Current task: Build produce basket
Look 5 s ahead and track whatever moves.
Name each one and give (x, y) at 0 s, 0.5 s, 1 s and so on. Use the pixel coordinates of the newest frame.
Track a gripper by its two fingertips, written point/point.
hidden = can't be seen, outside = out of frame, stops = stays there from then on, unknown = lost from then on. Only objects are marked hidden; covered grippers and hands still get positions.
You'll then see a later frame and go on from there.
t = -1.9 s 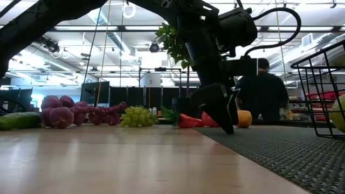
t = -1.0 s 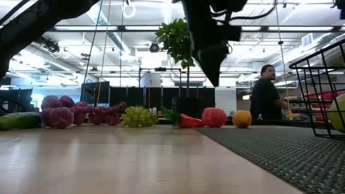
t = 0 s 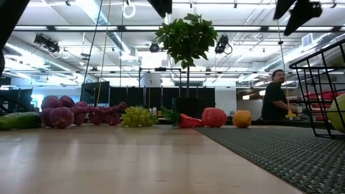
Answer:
small orange fruit: (242, 119) (242, 119) (242, 119) (242, 119) (242, 119) (243, 115) (252, 97) hidden hidden hidden hidden
robot's left gripper: (163, 20)/(169, 17) (143, 14)/(144, 8) outside (153, 3)/outside (153, 8)/outside (153, 4)/outside outside outside outside outside outside
robot's right gripper: (276, 20)/(286, 35) (244, 50)/(262, 59) (228, 87)/(247, 90) (231, 108)/(249, 107) (230, 120)/(248, 118) (232, 121)/(247, 119) (244, 112)/(255, 111) (273, 48)/(289, 53) outside outside outside

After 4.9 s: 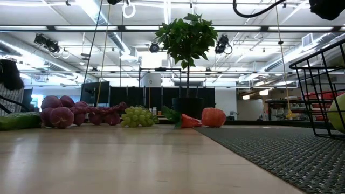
carrot with green leaves: (182, 119) (182, 119) (182, 119) (182, 119) (182, 119) (182, 119) (186, 117) (190, 116) (244, 76) (298, 37) (341, 5)
robot's right gripper: outside (280, 21)/(312, 33) (195, 54)/(217, 69) (171, 100)/(191, 112) (178, 109)/(197, 120) (186, 113)/(205, 122) (183, 120)/(202, 128) (187, 120)/(195, 123) (189, 81)/(196, 86) (264, 5)/(276, 11) outside

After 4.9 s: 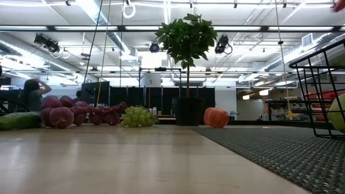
bunch of green grapes: (139, 117) (139, 117) (139, 117) (139, 117) (139, 117) (139, 117) (139, 117) (139, 117) (140, 114) (152, 74) (167, 31)
robot's left gripper: outside outside outside (78, 43)/(81, 42) (94, 70)/(96, 68) (116, 79)/(122, 74) (123, 104)/(131, 100) (135, 108)/(145, 104) (136, 125)/(148, 120) (148, 100)/(153, 96) (183, 26)/(185, 16)
robot's right gripper: outside outside outside outside outside outside outside outside outside outside (264, 2)/(277, 22)

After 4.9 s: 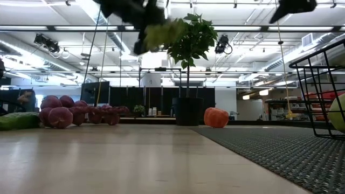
bunch of green grapes: (163, 34) (181, 17) (195, 2) (194, 1) (186, 1) (207, 4) hidden hidden hidden hidden hidden
robot's left gripper: (170, 46)/(174, 37) (210, 1)/outside (210, 1)/outside outside outside outside outside outside outside outside (133, 19)/(137, 6)
robot's right gripper: (257, 1)/(271, 22) outside outside outside/(196, 4) outside outside outside outside outside outside (231, 30)/(248, 47)

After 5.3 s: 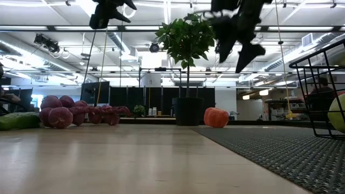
robot's left gripper: (130, 22)/(136, 10) (136, 11)/outside (136, 13)/(141, 0) (136, 15)/(140, 3) (137, 15)/(140, 3) (137, 15)/(140, 3) (139, 13)/(142, 1) (141, 12)/(143, 0) (140, 13)/(143, 1) (114, 39)/(123, 23) (80, 66)/(91, 67)
robot's right gripper: (222, 62)/(237, 72) (207, 89)/(222, 94) (208, 101)/(225, 102) (207, 107)/(225, 108) (206, 112)/(224, 113) (209, 105)/(225, 109) (237, 44)/(255, 56) outside outside outside outside/(293, 1)

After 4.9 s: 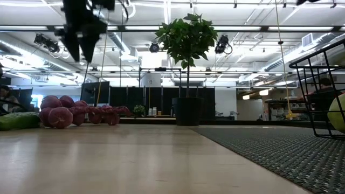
string of red onions: (81, 113) (81, 113) (80, 112) (90, 97) (129, 54) hidden hidden (226, 2) (247, 1) (263, 1) (273, 1)
robot's left gripper: (79, 60)/(91, 60) (88, 93)/(94, 95) (90, 113)/(94, 117) (96, 103)/(97, 103) (142, 44)/(144, 41) outside outside outside outside outside outside
robot's right gripper: outside/(302, 4) outside/(290, 0) outside/(292, 2) outside/(288, 7) outside/(285, 8) outside outside outside outside/(226, 11) outside/(236, 12) outside

